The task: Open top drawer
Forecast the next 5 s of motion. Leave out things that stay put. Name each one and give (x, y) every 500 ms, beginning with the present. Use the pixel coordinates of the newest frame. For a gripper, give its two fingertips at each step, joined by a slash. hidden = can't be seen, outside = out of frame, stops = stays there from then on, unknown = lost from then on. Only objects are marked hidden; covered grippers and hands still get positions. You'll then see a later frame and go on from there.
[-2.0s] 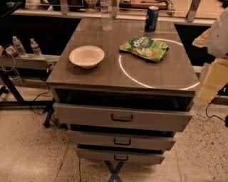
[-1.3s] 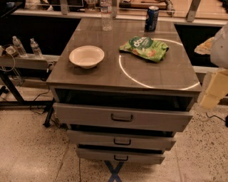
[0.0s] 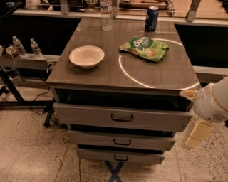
gray drawer with black handle: (123, 109) (123, 109) (123, 109) (123, 109) (123, 109) (123, 110) (122, 113) (122, 117) (121, 120) (121, 126) (120, 131)
robot gripper with yellow fingers: (180, 93)/(186, 147) (172, 98)/(177, 148) (165, 102)/(168, 149) (158, 105)/(160, 148) (154, 103)/(154, 143) (152, 107)/(151, 130) (151, 112)/(150, 124) (153, 119)/(152, 130) (155, 127)/(155, 137) (160, 133)/(162, 152) (166, 134)/(172, 177)

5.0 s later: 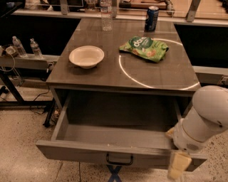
gray drawer with black handle: (120, 131) (120, 132) (120, 132) (120, 132) (120, 132) (120, 132) (120, 132) (120, 134) (120, 138) (119, 142) (119, 143)
robot gripper with yellow fingers: (166, 134)/(172, 177) (169, 132)/(181, 181) (170, 122)/(182, 180) (162, 124)/(169, 161) (153, 125)/(157, 142) (148, 129)/(149, 132) (150, 135)/(150, 139) (156, 143)/(156, 147) (162, 153)/(163, 157) (167, 161)/(168, 165) (167, 160)/(168, 165)

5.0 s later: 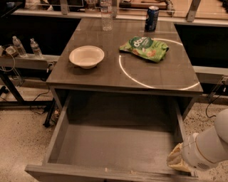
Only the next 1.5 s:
robot gripper with yellow fingers: (167, 160)/(168, 165) (167, 138)/(167, 142) (180, 109)/(181, 112) (193, 90)/(193, 93)

